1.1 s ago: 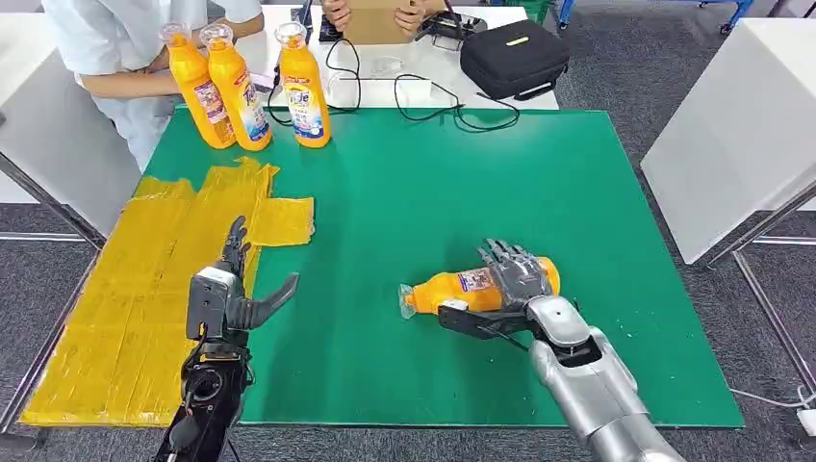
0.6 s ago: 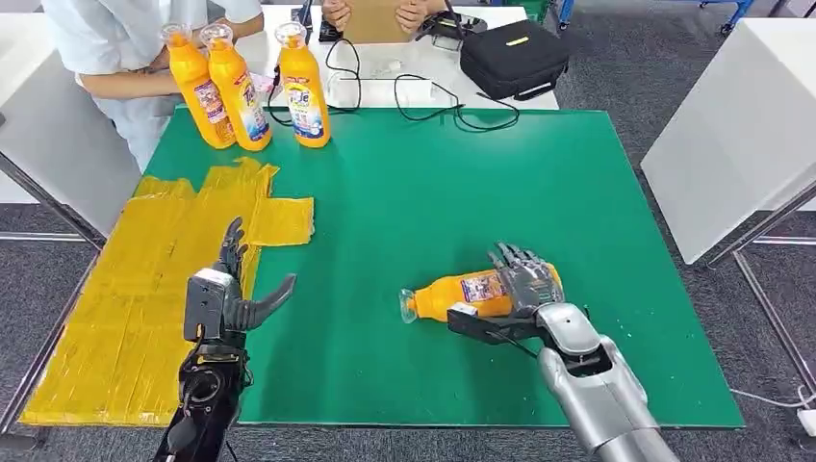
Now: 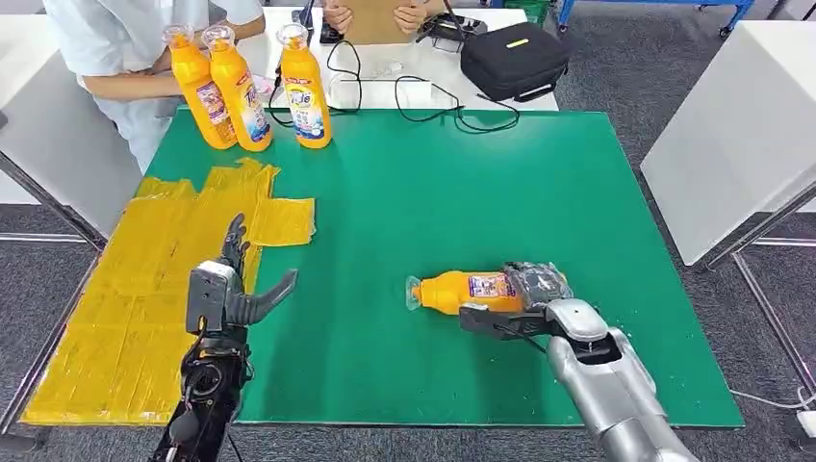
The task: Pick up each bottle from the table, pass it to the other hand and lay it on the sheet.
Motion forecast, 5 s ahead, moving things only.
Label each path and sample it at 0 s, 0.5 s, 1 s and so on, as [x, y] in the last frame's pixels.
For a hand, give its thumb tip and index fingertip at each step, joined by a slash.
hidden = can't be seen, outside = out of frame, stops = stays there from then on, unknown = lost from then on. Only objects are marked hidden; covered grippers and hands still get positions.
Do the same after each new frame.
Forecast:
orange detergent bottle: [486, 291] [485, 292] [506, 216] [451, 231] [399, 249] [366, 262] [358, 258] [316, 232] [217, 205] [228, 216] [219, 232]
left robot hand: [294, 272]/[242, 216] [297, 277]/[243, 218] [334, 296]/[302, 213] [375, 294]/[354, 200] [398, 291]/[387, 188] [391, 288]/[389, 188] [383, 282]/[382, 203] [345, 239]/[316, 186] [261, 231]/[249, 162] [272, 243]/[291, 205] [253, 256]/[270, 215]
right robot hand: [491, 315]/[505, 267] [497, 319]/[513, 268] [500, 258]/[538, 208] [441, 275]/[478, 229] [388, 297]/[425, 251] [360, 317]/[395, 266] [358, 315]/[389, 261] [376, 311]/[400, 230] [460, 302]/[496, 223] [471, 304]/[523, 219] [466, 306]/[517, 219]
human hand on the right: [400, 5]/[394, 13] [400, 5]/[394, 13] [399, 4]/[393, 12] [400, 3]/[394, 11] [402, 3]/[395, 11] [404, 3]/[398, 12] [405, 3]/[398, 12] [403, 3]/[396, 12] [414, 4]/[404, 17] [412, 4]/[411, 15] [412, 4]/[401, 18]

